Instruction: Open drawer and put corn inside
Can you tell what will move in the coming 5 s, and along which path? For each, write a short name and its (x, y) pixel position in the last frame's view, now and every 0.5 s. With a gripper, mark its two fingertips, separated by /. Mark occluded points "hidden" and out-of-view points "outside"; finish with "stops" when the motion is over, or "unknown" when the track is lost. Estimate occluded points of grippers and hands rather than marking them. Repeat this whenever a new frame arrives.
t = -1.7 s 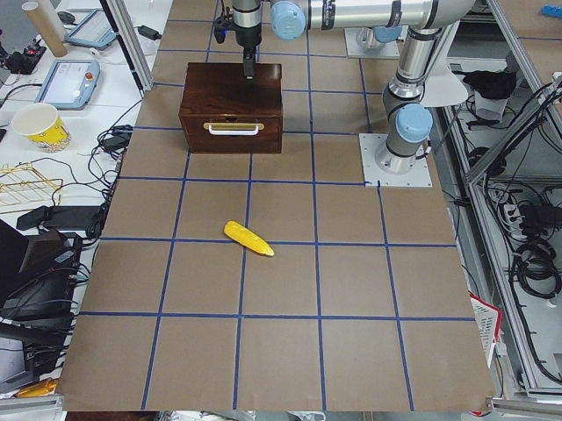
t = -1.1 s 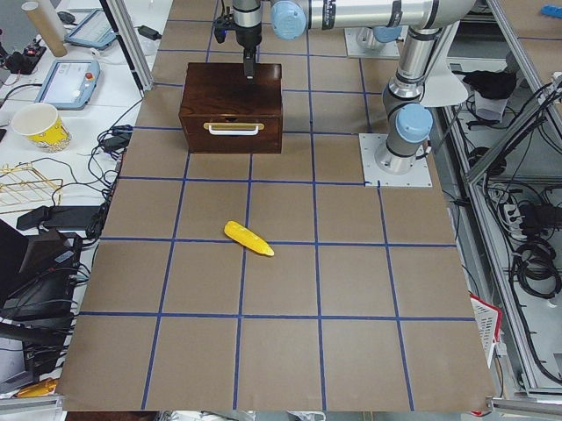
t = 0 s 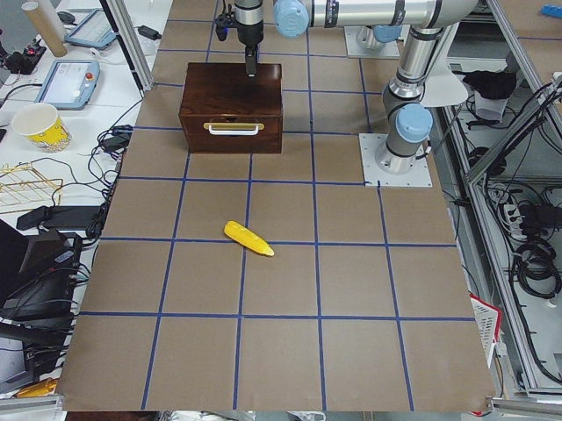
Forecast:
robot's left gripper: (253, 82)/(254, 65) (252, 81)/(254, 64) (251, 84)/(252, 66) (247, 97)/(247, 78) (241, 123)/(241, 101) (235, 148)/(237, 125) (229, 159)/(232, 134) (226, 160)/(229, 136) (221, 153)/(225, 129) stops

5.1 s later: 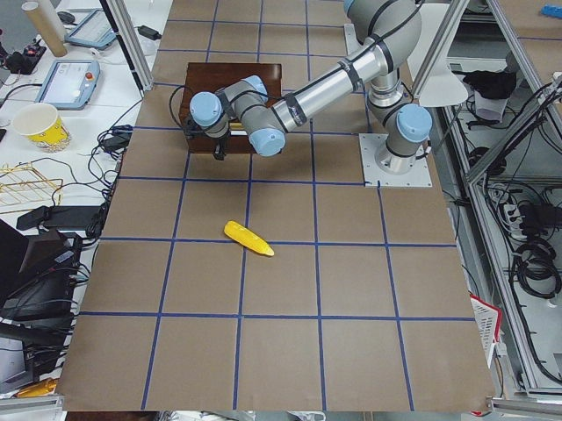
wooden drawer with white handle: (233, 119) (233, 119) (233, 119) (232, 121) (232, 122) (231, 125) (231, 127) (231, 130) (230, 134) (230, 138) (229, 142)
robot's left gripper: (224, 154)/(228, 130) (225, 155)/(228, 131) (225, 157)/(228, 133) (222, 158)/(226, 134) (221, 160)/(226, 136) (219, 161)/(224, 138) (219, 166)/(224, 143) (218, 170)/(224, 147) (217, 175)/(224, 151) (214, 183)/(221, 159) (214, 189)/(222, 165)

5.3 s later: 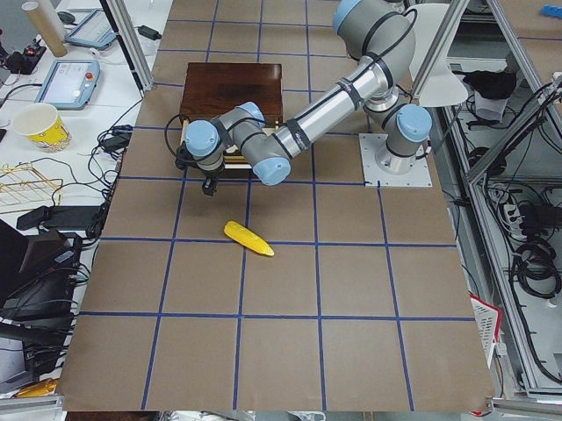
robot's left gripper: (214, 189)/(222, 166) (211, 191)/(220, 167) (216, 188)/(224, 163) (222, 206)/(235, 181) (226, 225)/(243, 203) (233, 237)/(250, 216) (236, 243)/(253, 223) (238, 246)/(255, 227) (239, 247)/(256, 229) (240, 250)/(258, 233) (248, 249)/(256, 241)

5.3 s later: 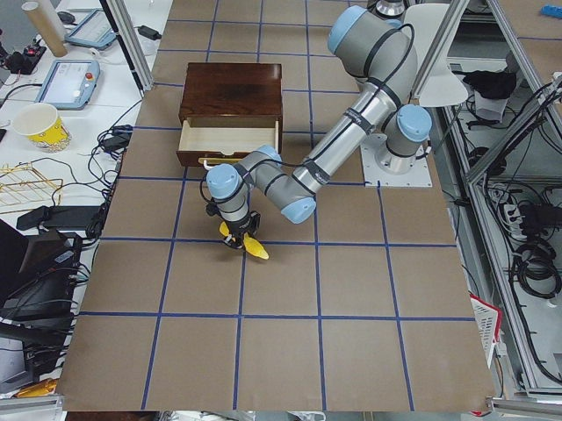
yellow corn cob: (244, 240) (234, 223) (229, 189) (227, 153) (227, 147) (228, 142) (228, 137) (226, 139) (226, 142) stops
robot's left gripper: (244, 248)/(252, 240) (234, 233)/(241, 224) (230, 192)/(234, 186) (230, 154)/(233, 148) (233, 132)/(235, 126) (237, 135)/(238, 129) (233, 143)/(234, 137) (231, 146)/(232, 140) (231, 148)/(232, 139) (229, 151)/(232, 131) (227, 140)/(230, 119)

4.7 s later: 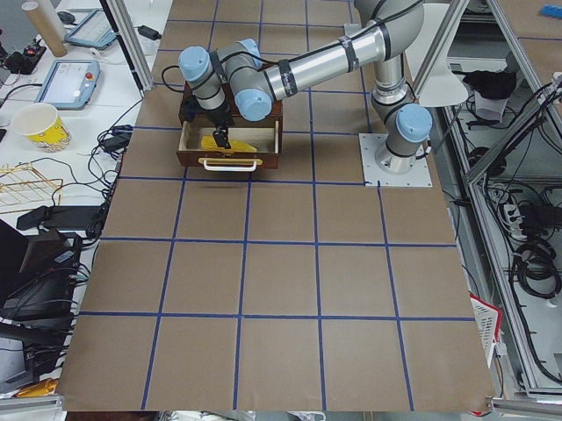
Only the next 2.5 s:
robot's left gripper: (229, 148)/(232, 126) (227, 129)/(228, 108) (231, 100)/(232, 80) (238, 84)/(239, 65) (249, 78)/(251, 60) (259, 78)/(261, 60)

